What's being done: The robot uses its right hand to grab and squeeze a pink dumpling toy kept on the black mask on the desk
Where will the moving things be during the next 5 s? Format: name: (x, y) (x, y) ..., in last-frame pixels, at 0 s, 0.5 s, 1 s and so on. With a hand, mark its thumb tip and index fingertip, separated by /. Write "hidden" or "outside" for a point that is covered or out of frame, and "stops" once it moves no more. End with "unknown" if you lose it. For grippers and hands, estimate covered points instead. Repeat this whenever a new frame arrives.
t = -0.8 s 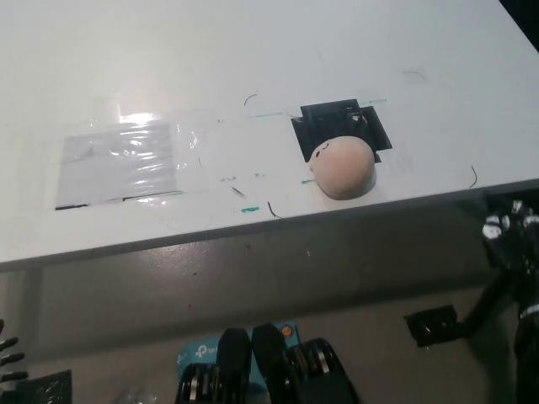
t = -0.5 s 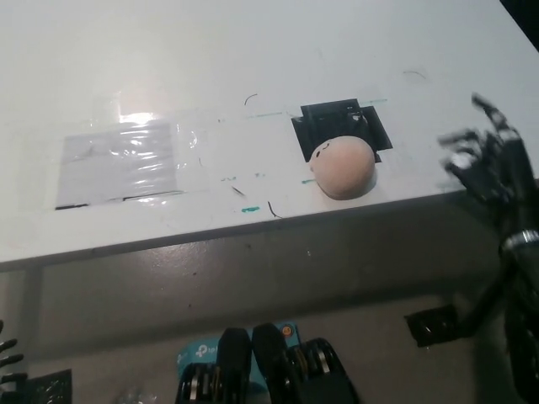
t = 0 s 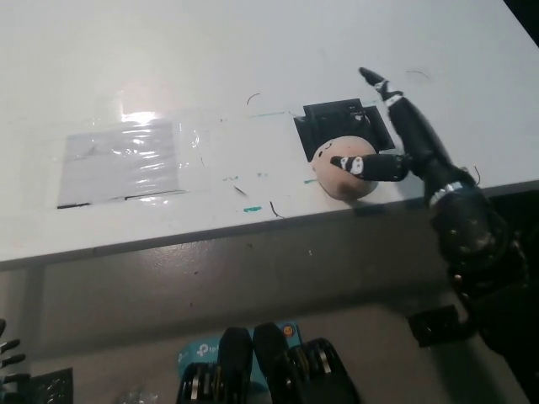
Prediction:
pink dumpling toy: (343, 167) (344, 165) (337, 167) (329, 173) (340, 158) (363, 92) (363, 91) (366, 129) (376, 142) stops
right robot hand: (332, 160) (318, 158) (307, 158) (299, 157) (310, 145) (338, 58) (340, 55) (336, 115) (339, 137) (337, 130) (400, 165)
left robot hand: (3, 321)/(19, 342) (4, 318)/(22, 339) (4, 312)/(24, 333) (5, 310)/(24, 331) (6, 311)/(26, 332) (6, 309)/(26, 330) (4, 304)/(23, 325) stops

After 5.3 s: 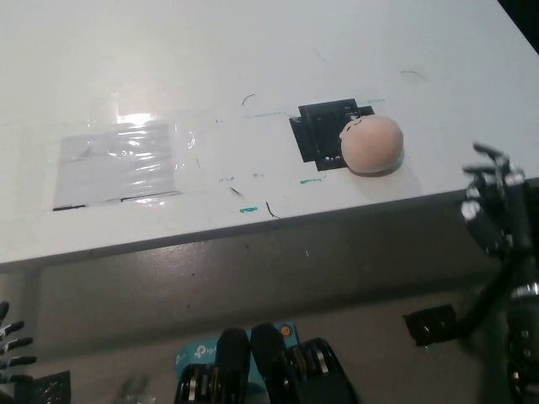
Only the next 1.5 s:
right robot hand: (466, 205) (492, 243) stops
left robot hand: (4, 303)/(23, 324) (4, 304)/(23, 324) (3, 311)/(23, 332) (3, 312)/(23, 335)

